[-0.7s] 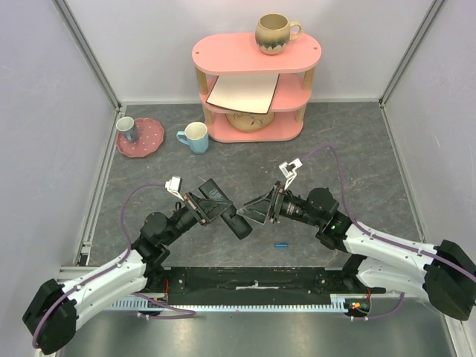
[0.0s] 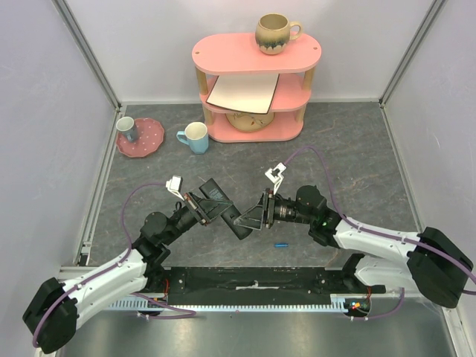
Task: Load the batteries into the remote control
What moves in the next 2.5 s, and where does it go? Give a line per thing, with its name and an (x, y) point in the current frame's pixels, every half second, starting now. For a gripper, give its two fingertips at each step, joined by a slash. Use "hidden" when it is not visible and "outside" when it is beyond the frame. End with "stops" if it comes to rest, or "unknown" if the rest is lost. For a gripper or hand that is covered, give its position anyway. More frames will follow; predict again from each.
black remote control: (225, 209) (225, 208) (224, 198) (281, 172) (301, 176) (300, 186)
robot's left gripper: (232, 202)/(232, 201) (231, 202)/(231, 201) (226, 200)/(226, 198) (214, 205)/(218, 200) (208, 217)/(218, 210) (206, 218)/(217, 212)
robot's right gripper: (235, 222)/(239, 218) (235, 220)/(235, 220) (235, 211)/(236, 210) (287, 176)/(290, 175) (308, 191)/(310, 190) (294, 200)/(306, 193)

